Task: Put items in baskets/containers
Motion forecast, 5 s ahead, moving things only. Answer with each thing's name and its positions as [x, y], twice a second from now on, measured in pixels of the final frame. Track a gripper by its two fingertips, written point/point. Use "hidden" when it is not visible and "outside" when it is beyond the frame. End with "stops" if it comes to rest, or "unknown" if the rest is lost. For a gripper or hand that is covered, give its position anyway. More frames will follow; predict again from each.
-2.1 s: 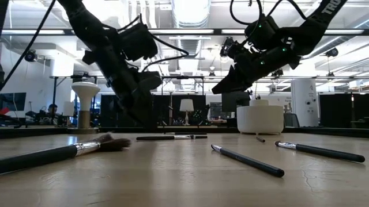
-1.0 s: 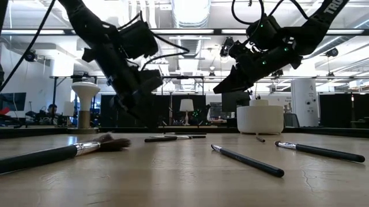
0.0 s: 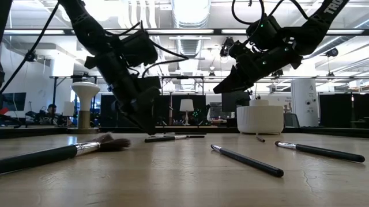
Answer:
robot's left gripper: [150, 132]/[153, 131] [148, 134]/[150, 134] [147, 137]/[149, 137] [143, 141]/[143, 141] [149, 133]/[149, 133] [157, 126]/[157, 126] [153, 134]/[156, 133] [150, 146]/[150, 146] [148, 148]/[148, 148] stops
robot's right gripper: [214, 91]/[214, 92] [214, 91]/[214, 92] [214, 91]/[214, 92] [214, 90]/[214, 92] [202, 99]/[202, 99] [192, 112]/[192, 113] [192, 113]/[192, 113] [192, 112]/[192, 113] [194, 114]/[194, 114] [189, 120]/[187, 119] [183, 133]/[181, 132]

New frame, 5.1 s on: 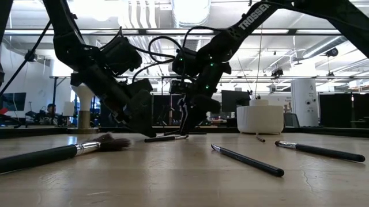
thin black makeup brush: [173, 133] [172, 134] [174, 88] [188, 68] [187, 67] [189, 66] [197, 69] [197, 69] [197, 69] [198, 66] [208, 69]
robot's left gripper: [148, 148]/[148, 148] [149, 133]/[150, 133] [155, 82]/[157, 79] [174, 60]/[176, 56] [177, 50]/[178, 48] [179, 58]/[179, 57] [193, 52]/[194, 52] [193, 53]/[193, 52] [193, 52]/[193, 51] [194, 50]/[194, 50] [186, 50]/[188, 45]
robot's right gripper: [183, 134]/[181, 133] [187, 134]/[187, 134] [190, 96]/[190, 96] [182, 68]/[182, 68] [181, 62]/[181, 62] [191, 70]/[191, 72] [192, 61]/[194, 65] [191, 58]/[191, 58] [191, 59]/[192, 61] [191, 56]/[191, 57] [203, 65]/[203, 65]

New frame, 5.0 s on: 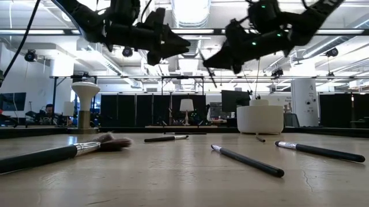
thin black makeup brush: [208, 69] [249, 78] [265, 86] [262, 94] [263, 100] [267, 105] [269, 108] [267, 111] stops
robot's left gripper: [186, 50]/[188, 45] [175, 61]/[177, 55] [174, 63]/[175, 58] [174, 64]/[175, 59] [174, 64]/[175, 60] [174, 64]/[175, 61] [173, 66]/[175, 62] [173, 70]/[174, 66] [171, 84]/[171, 83] [164, 106]/[164, 106] [165, 125]/[167, 124]
robot's right gripper: [203, 65]/[203, 65] [251, 75]/[251, 75] [264, 82]/[264, 82] [258, 90]/[258, 90] [258, 91]/[259, 91] [264, 88]/[264, 88] [266, 89]/[266, 90] [266, 89]/[270, 90] [268, 82]/[269, 82] [267, 79]/[267, 79] [264, 78]/[264, 78]

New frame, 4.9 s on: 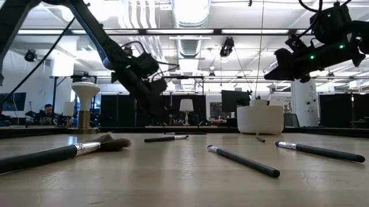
slim black brush with silver ferrule: [185, 133] [185, 133] [181, 133] [181, 131] [187, 127] [193, 122] [203, 114] [216, 103] [252, 83] [265, 88] [264, 95]
robot's left gripper: [165, 121]/[167, 120] [162, 130]/[164, 130] [162, 135]/[162, 135] [157, 123]/[157, 123] [166, 108]/[166, 108] [174, 104]/[174, 104] [175, 103]/[175, 103] [178, 98]/[178, 97] [182, 76]/[183, 75] [179, 81]/[179, 79] [178, 82]/[179, 80]
robot's right gripper: [264, 78]/[264, 78] [263, 76]/[263, 76] [263, 76]/[263, 76] [254, 71]/[254, 71] [227, 86]/[228, 86] [202, 111]/[204, 111] [182, 118]/[184, 117] [193, 104]/[193, 104] [242, 67]/[242, 67] [256, 76]/[256, 76] [254, 84]/[255, 84]

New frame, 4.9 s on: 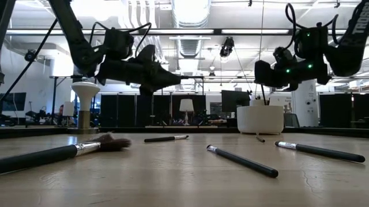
slim black brush with silver ferrule: [264, 94] [265, 98] [264, 99] [263, 110] [255, 110] stops
thick-handled black brush with silver ferrule: [167, 139] [167, 139] [167, 139] [167, 139] [167, 139] [167, 139] [167, 139] [167, 139] [160, 138] [166, 126] [182, 106]
robot's left gripper: [179, 81]/[179, 80] [178, 82]/[179, 81] [178, 82]/[179, 81] [178, 82]/[179, 81] [180, 88]/[180, 86] [179, 106]/[180, 104] [174, 110]/[183, 106] [178, 127]/[187, 126] [176, 138]/[180, 138] [184, 115]/[184, 115] [182, 75]/[182, 75]
robot's right gripper: [254, 82]/[255, 83] [257, 86]/[257, 86] [257, 87]/[259, 88] [262, 85]/[263, 85] [266, 80]/[266, 80] [264, 75]/[264, 75] [264, 77]/[264, 77] [264, 78]/[264, 78] [264, 78]/[264, 78] [259, 68]/[259, 68] [247, 74]/[247, 74]

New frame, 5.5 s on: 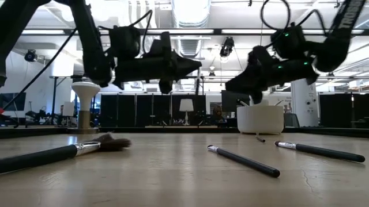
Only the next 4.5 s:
thick-handled black brush with silver ferrule: [198, 84] [201, 83] [201, 84] [209, 83] [219, 82] [238, 87] [257, 95] [260, 111] stops
robot's left gripper: [199, 65]/[199, 65] [202, 62]/[202, 62] [201, 64]/[201, 64] [201, 64]/[201, 64] [195, 65]/[196, 62] [193, 67]/[194, 63] [194, 73]/[194, 69] [192, 88]/[193, 86] [148, 100]/[148, 100] [95, 107]/[113, 102]
robot's right gripper: [225, 86]/[225, 88] [207, 80]/[206, 88] [200, 75]/[200, 84] [193, 75]/[193, 79] [205, 74]/[206, 74] [243, 73]/[243, 73] [249, 87]/[251, 87] [257, 84]/[259, 84] [266, 76]/[266, 76] [268, 71]/[268, 71]

